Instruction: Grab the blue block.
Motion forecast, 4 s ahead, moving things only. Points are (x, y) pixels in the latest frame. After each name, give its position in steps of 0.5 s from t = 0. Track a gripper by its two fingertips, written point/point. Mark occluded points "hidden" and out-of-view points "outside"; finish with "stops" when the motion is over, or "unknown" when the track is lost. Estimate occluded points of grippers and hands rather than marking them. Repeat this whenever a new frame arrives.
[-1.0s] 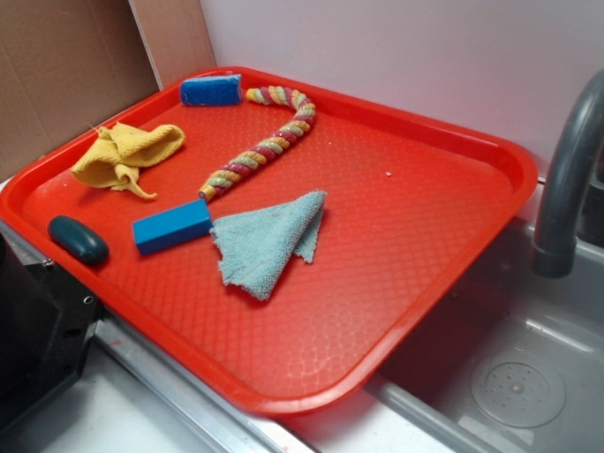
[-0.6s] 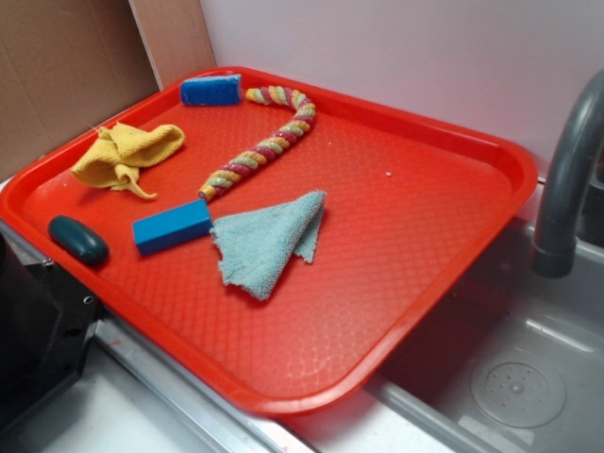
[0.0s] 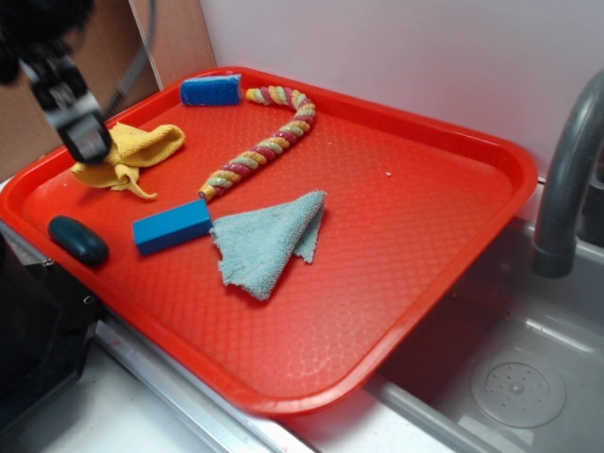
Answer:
blue rectangular block: (172, 226) (172, 226) (172, 226) (173, 225) (173, 225) (176, 223) (180, 218) (185, 213) (193, 208)
robot's right gripper: (87, 113)/(106, 147) (150, 189)/(167, 227) (165, 218)/(179, 253) (165, 216)/(178, 244) (162, 214)/(179, 256) (163, 217)/(176, 249) (166, 203)/(183, 237) (167, 202)/(184, 237) (179, 210)/(192, 243)

